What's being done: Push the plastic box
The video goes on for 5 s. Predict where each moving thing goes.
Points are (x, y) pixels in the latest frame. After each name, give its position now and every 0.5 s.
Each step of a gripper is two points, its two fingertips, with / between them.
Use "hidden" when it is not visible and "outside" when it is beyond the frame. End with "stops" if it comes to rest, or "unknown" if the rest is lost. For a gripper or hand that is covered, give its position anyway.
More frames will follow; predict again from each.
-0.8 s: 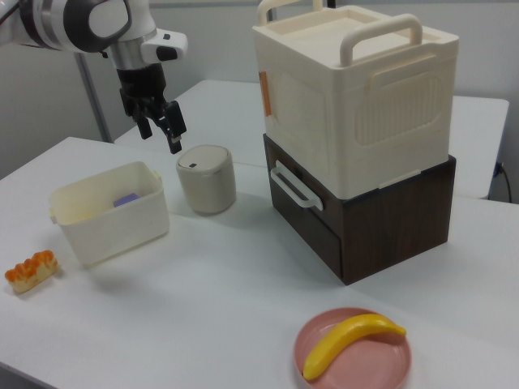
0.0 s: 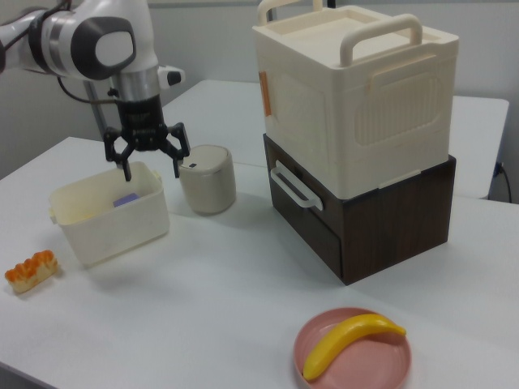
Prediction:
cream plastic box: (111, 213) (111, 213) (111, 213) (111, 213) (110, 211) (107, 207) (103, 201) stops
gripper: (177, 176)/(132, 179) (146, 209)/(103, 220) (146, 236)/(106, 247) (145, 231)/(106, 243) (148, 225)/(110, 238) (139, 212)/(103, 226) (130, 198)/(95, 213) (130, 191)/(96, 206) (138, 176)/(104, 190) (157, 165)/(118, 175) (176, 166)/(147, 160)

